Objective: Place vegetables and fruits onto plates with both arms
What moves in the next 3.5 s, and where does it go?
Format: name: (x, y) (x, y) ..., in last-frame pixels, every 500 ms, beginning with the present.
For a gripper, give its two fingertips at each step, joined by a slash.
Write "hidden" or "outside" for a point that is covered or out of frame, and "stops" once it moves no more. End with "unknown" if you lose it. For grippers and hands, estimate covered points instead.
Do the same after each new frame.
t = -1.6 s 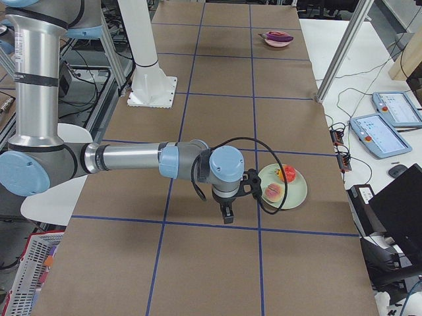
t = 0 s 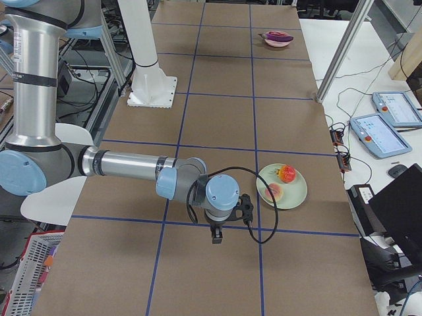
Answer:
robot's right gripper: (213, 210)/(215, 235) (218, 203)/(219, 227) (221, 193)/(223, 217) (224, 191)/(227, 214) stops

